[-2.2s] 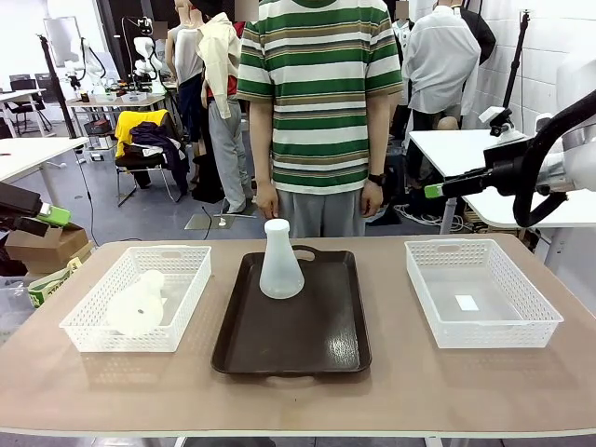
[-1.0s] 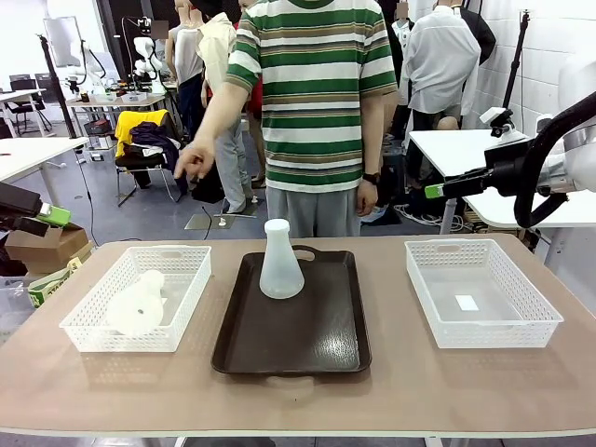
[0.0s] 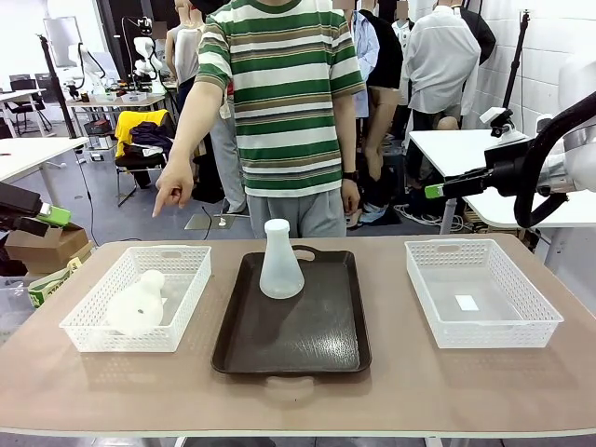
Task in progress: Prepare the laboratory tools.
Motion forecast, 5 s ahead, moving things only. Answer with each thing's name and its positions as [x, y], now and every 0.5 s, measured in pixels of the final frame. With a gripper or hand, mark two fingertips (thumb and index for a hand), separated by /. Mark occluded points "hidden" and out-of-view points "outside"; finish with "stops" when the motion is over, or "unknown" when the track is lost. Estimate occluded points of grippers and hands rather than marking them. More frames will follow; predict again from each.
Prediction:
hand on the left: [181, 207]/[154, 216] [185, 201]/[158, 210] [194, 195]/[168, 203] [199, 192]/[175, 200] [205, 195]/[184, 202] [227, 205]/[223, 209] [264, 213]/[259, 217] [270, 214]/[266, 219] stops
hand on the right: [344, 210]/[346, 215] [352, 210]/[354, 214] [359, 210]/[361, 215] [362, 210]/[364, 215] [363, 210]/[365, 215] [363, 211]/[365, 216] [362, 211]/[364, 217] stops
robot's left gripper: [66, 220]/[47, 230] [66, 220]/[47, 230] [108, 227]/[80, 237] [141, 228]/[97, 234] [150, 247]/[106, 252] [159, 267]/[118, 273] [168, 271]/[128, 277] [168, 272]/[129, 277] [168, 272]/[129, 277] [177, 276]/[138, 281] [177, 276]/[139, 283]

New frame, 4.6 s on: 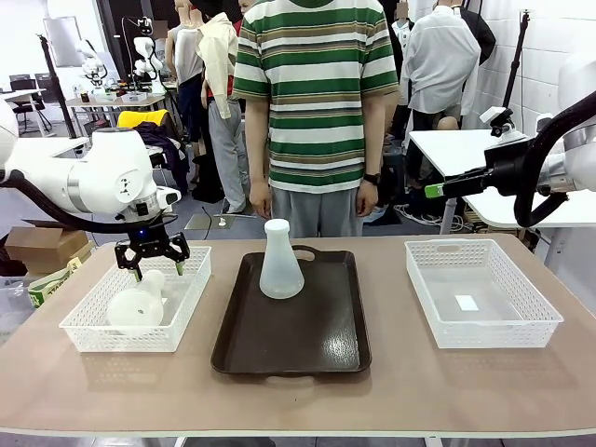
hand on the left: [269, 213]/[264, 218] [270, 214]/[265, 219] [272, 214]/[267, 219] [272, 214]/[267, 219] [273, 214]/[267, 219] [272, 214]/[267, 219] [272, 214]/[267, 219] [271, 214]/[267, 219] [268, 213]/[264, 217] [256, 212]/[252, 217] [239, 216]/[236, 221]
hand on the right: [358, 212]/[360, 217] [359, 212]/[361, 217] [360, 211]/[363, 217] [361, 211]/[364, 217] [361, 211]/[364, 217] [361, 212]/[364, 217] [361, 213]/[364, 217] [351, 192]/[352, 197] [329, 157]/[329, 165] [317, 189]/[325, 205] [310, 189]/[321, 207]
robot's left gripper: [179, 275]/[141, 281] [175, 276]/[137, 283] [171, 280]/[138, 287] [164, 283]/[141, 287] stops

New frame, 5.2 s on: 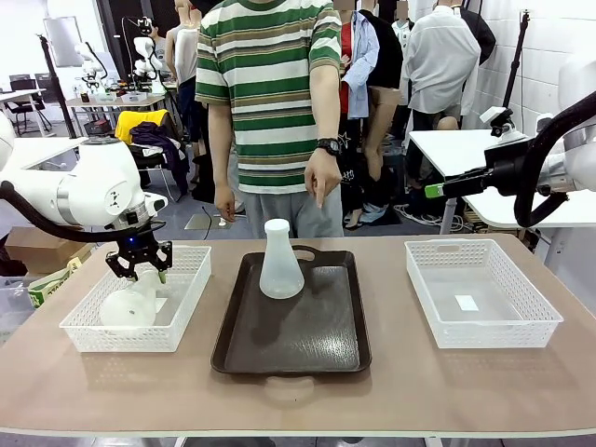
translucent white conical flask: [131, 303] [132, 294] [133, 286] [136, 269] [153, 240] [173, 222] [165, 245] [179, 242] [231, 268] [261, 276] [275, 290]
hand on the left: [233, 217]/[230, 222] [245, 216]/[241, 220] [257, 215]/[253, 219] [266, 214]/[261, 218] [268, 213]/[263, 218] [268, 213]/[264, 218] [269, 213]/[264, 218] [271, 214]/[266, 219] stops
hand on the right: [309, 190]/[319, 208] [314, 187]/[323, 204] [319, 185]/[327, 200] [323, 183]/[329, 197] [324, 182]/[330, 196] [324, 183]/[331, 197] [325, 184]/[332, 198] [327, 183]/[332, 196] [355, 199]/[358, 206] [365, 209]/[367, 214] [365, 211]/[367, 217]
robot's left gripper: [162, 284]/[139, 288] [162, 284]/[139, 288] [164, 271]/[140, 275] [165, 238]/[143, 243] [182, 195]/[163, 198] [201, 174]/[193, 173] [191, 198]/[188, 197] [202, 195]/[200, 194] [259, 228]/[265, 218] [270, 240]/[276, 229] [282, 255]/[288, 244]

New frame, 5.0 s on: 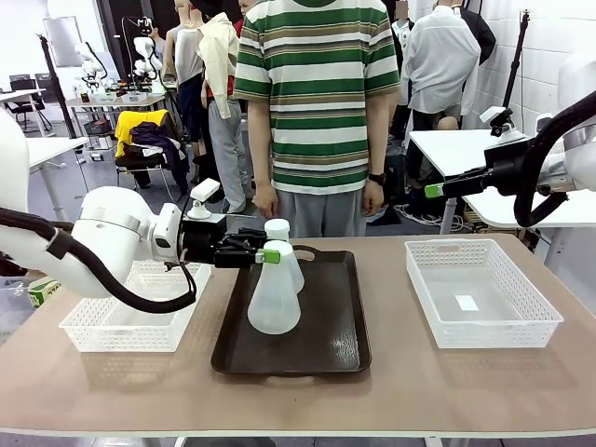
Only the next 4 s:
robot's left gripper: [282, 255]/[288, 244] [284, 257]/[289, 247] [279, 257]/[285, 244] [274, 258]/[282, 241] [272, 257]/[280, 240] [268, 253]/[275, 235] stops

